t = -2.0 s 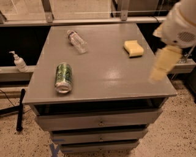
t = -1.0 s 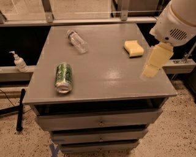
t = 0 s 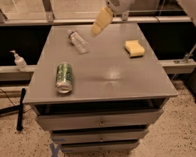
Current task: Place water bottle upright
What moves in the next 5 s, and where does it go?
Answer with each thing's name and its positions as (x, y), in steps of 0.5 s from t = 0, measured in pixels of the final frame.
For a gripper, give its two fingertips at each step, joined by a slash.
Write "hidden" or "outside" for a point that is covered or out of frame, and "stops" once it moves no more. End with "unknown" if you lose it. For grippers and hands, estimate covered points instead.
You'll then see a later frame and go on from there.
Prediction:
clear plastic water bottle: (78, 42) (78, 42) (78, 42) (78, 42) (78, 42) (78, 42) (78, 42) (78, 42) (78, 42) (80, 39) (87, 30)
robot gripper with yellow fingers: (93, 35)/(116, 15) (79, 27)/(108, 10) (69, 27)/(101, 14) (62, 30)/(94, 21) (58, 33)/(89, 25) (56, 38)/(86, 30) (56, 42)/(85, 33) (60, 45)/(84, 35) (65, 46)/(82, 36) (71, 42)/(83, 34) (78, 33)/(89, 25)

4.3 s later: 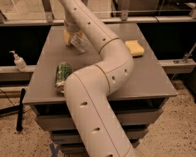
clear plastic water bottle: (77, 42) (85, 33) (92, 23) (100, 13) (106, 8) (100, 14) (98, 16) (97, 21) (98, 31) (98, 31) (94, 34)
robot gripper with yellow fingers: (68, 45)/(81, 36) (75, 36)/(87, 28) (82, 25)/(92, 17) (89, 13)/(99, 7) (92, 4)/(102, 0) (87, 9)/(97, 5) (85, 11)/(95, 7) (85, 17)/(95, 12) (88, 28)/(101, 23) (88, 28)/(105, 23) (85, 32)/(102, 26)

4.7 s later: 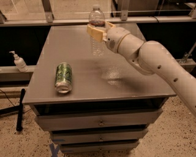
clear plastic water bottle: (97, 31) (92, 36) (87, 40) (84, 43) (85, 45) (86, 46) (86, 45) (80, 45) (63, 48) (74, 52) (78, 54)
robot gripper with yellow fingers: (88, 29)/(106, 23) (83, 33)/(100, 27) (78, 38)/(94, 30) (75, 41)/(90, 33) (76, 43)/(90, 34) (77, 44)/(91, 36) (77, 44)/(91, 36) (75, 53)/(96, 37) (76, 60)/(104, 39) (79, 58)/(102, 42) (82, 58)/(106, 40)

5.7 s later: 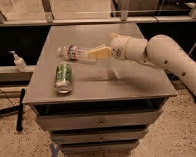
robot gripper with yellow fingers: (85, 55)/(111, 35) (83, 51)/(108, 31) (77, 47)/(101, 29) (72, 50)/(94, 30) (68, 53)/(87, 32) (65, 56)/(82, 34) (66, 59)/(78, 37) (68, 61)/(77, 39) (69, 63)/(76, 41) (71, 64)/(76, 42) (71, 64)/(76, 42)

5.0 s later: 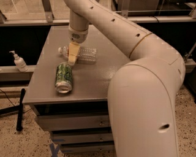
clear plastic water bottle: (79, 53) (79, 53) (79, 53) (79, 51) (86, 50) (97, 48) (108, 47) (115, 51) (121, 56) (128, 54) (140, 41)
robot gripper with yellow fingers: (71, 64)/(76, 42) (70, 63)/(75, 41) (70, 62)/(73, 41) (71, 58)/(73, 44) (78, 55)/(80, 44) (87, 52)/(92, 41) (96, 49)/(103, 39) (103, 52)/(110, 42) (109, 54)/(117, 46) (117, 51)/(127, 44) (130, 38)/(146, 32)

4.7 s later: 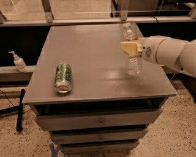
clear plastic water bottle: (131, 50) (145, 37) (145, 35) (140, 38) (134, 43) (128, 47) (126, 50) (125, 52) (125, 52) stops
robot gripper with yellow fingers: (121, 46)/(132, 40) (135, 34)/(153, 28) (136, 32)/(157, 27) (131, 35)/(151, 31) (126, 40)/(145, 34) (121, 44)/(138, 38) (119, 47)/(135, 40) (118, 49)/(135, 42) (118, 50)/(135, 42) stops

